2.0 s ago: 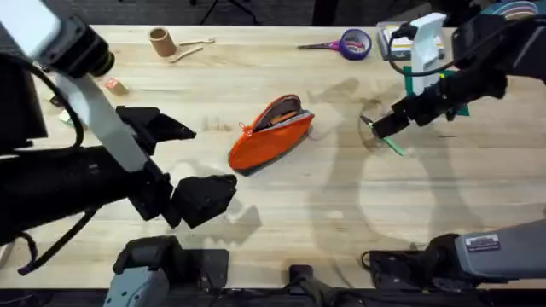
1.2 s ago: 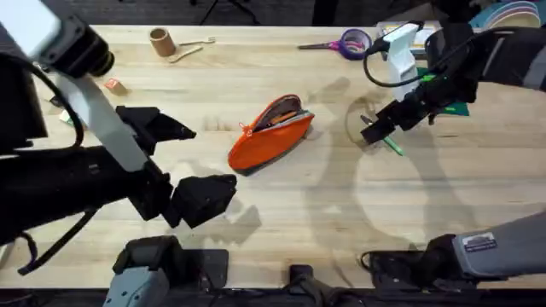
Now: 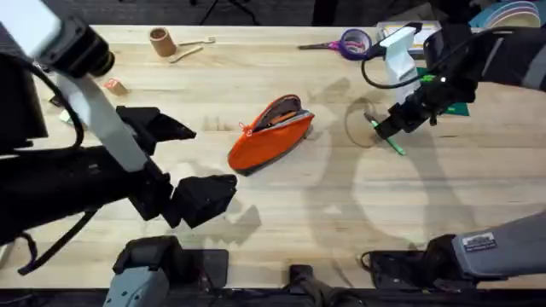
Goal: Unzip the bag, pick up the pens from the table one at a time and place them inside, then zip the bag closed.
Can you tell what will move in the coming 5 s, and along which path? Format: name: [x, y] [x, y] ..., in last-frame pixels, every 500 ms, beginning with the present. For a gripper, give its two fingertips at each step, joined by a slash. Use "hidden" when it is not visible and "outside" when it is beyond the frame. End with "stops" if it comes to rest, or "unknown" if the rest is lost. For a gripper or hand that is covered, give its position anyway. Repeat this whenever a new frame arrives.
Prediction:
green pen: [385, 135] [387, 134] [385, 126] [383, 117] [360, 102] hidden hidden hidden hidden hidden hidden
robot's right gripper: [380, 134]/[386, 129] [385, 132]/[385, 132] [389, 136]/[389, 136] [389, 118]/[390, 118] [353, 107]/[353, 107] [317, 101]/[317, 101] [309, 99]/[309, 99] [302, 109]/[302, 108] [284, 116]/[284, 116] [269, 127]/[269, 127] [275, 143]/[253, 115]

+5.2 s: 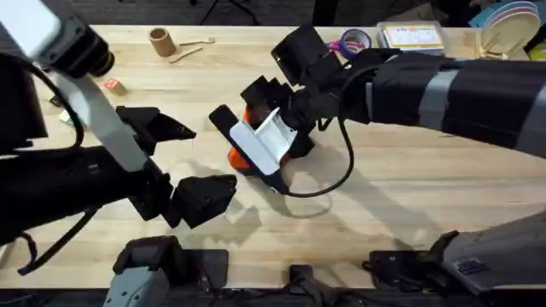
robot's left gripper: [195, 133]/[233, 170] [193, 133]/[232, 170] [189, 124]/[229, 161] [182, 116]/[222, 154] [177, 112]/[210, 147] [186, 114]/[206, 151] [197, 123]/[207, 157] stops
robot's right gripper: [275, 144]/[251, 113] [278, 141]/[254, 108] [281, 134]/[270, 90] [284, 131]/[278, 84] [284, 135]/[279, 88] [275, 125]/[272, 75] [256, 138]/[257, 89] [237, 158]/[243, 108] [223, 150]/[242, 104] [221, 149]/[243, 106] [218, 151]/[246, 112]

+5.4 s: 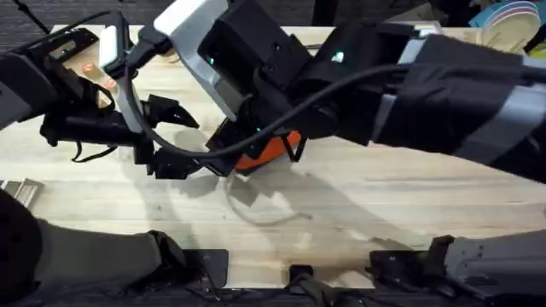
robot's left gripper: [198, 125]/[207, 157] [198, 125]/[207, 157] [198, 125]/[207, 157] [198, 125]/[207, 157] [198, 125]/[207, 157] [198, 125]/[207, 157] [201, 123]/[211, 153] [211, 127]/[219, 158] [223, 137]/[232, 168] [232, 137]/[241, 169] [240, 142]/[244, 156]
robot's right gripper: [217, 149]/[247, 112] [213, 149]/[242, 114] [215, 156]/[242, 122] [230, 145]/[238, 134] [234, 139]/[234, 139] [235, 137]/[235, 137] [234, 132]/[234, 132] [236, 126]/[236, 126] stops

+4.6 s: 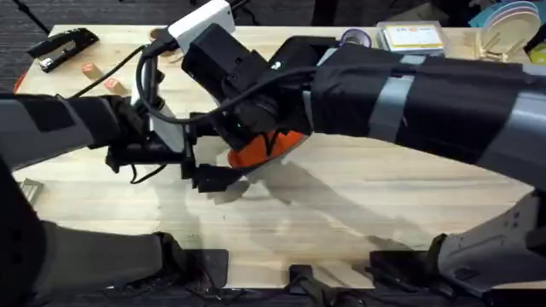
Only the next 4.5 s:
robot's left gripper: [236, 135]/[244, 167] [242, 147]/[243, 151] [242, 149]/[242, 149] [242, 149]/[242, 149] [243, 148]/[243, 148] [243, 148]/[243, 148] [243, 149]/[243, 149] [243, 149]/[243, 149] [238, 133]/[247, 164] [233, 122]/[242, 154]
robot's right gripper: [237, 125]/[237, 125] [238, 125]/[238, 125] [254, 117]/[254, 117] [294, 92]/[294, 92] [313, 87]/[313, 87] [312, 100]/[312, 100] [309, 97]/[335, 91] [314, 86]/[351, 74] [328, 80]/[370, 66] [344, 85]/[388, 66]

